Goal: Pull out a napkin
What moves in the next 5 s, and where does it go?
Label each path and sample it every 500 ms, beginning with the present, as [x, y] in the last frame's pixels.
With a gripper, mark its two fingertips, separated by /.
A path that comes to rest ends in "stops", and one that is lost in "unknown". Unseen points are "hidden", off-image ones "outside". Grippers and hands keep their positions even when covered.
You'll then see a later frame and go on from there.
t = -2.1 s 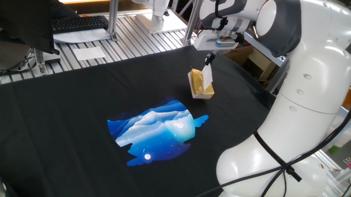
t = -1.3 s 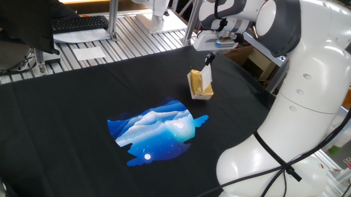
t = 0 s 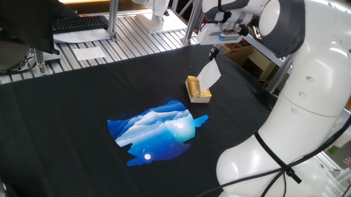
white paper napkin: [208, 76] [208, 76] [208, 75] [205, 75] [203, 76] [201, 76] [201, 77] [202, 77] [200, 79] [197, 85] [194, 91]
robot gripper: [211, 59]/[213, 60] [211, 59]/[213, 60] [211, 59]/[213, 60] [209, 60]/[211, 61] [207, 62]/[209, 62] [205, 63]/[208, 64] [204, 63]/[207, 64] [204, 63]/[206, 64] [202, 65]/[204, 66] [198, 70]/[200, 70] [194, 74]/[196, 75]

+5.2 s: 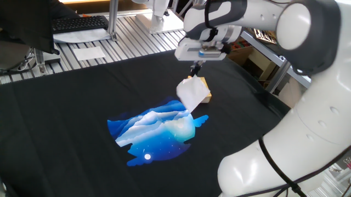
white paper napkin: [192, 93] [188, 97] [186, 100] stops
robot gripper: [192, 76]/[195, 77] [189, 81]/[191, 81] [186, 84]/[189, 84] stops

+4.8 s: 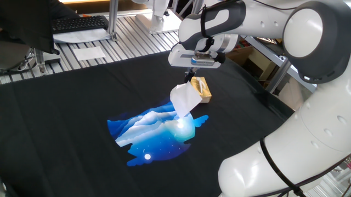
white paper napkin: [185, 99] [185, 98] [187, 97] [186, 98] [179, 102] [173, 106] [168, 110] stops
robot gripper: [186, 84]/[189, 84] [186, 82]/[188, 82] [186, 81]/[189, 80] [185, 82]/[188, 81] [177, 86]/[180, 86] [172, 89]/[175, 89] [167, 92]/[170, 91] stops

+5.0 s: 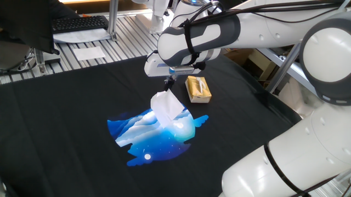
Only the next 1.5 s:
white paper napkin: [166, 108] [168, 108] [152, 119] [143, 125]
robot gripper: [166, 91]/[169, 90] [165, 90]/[171, 89] [159, 91]/[176, 89] [156, 91]/[179, 89]

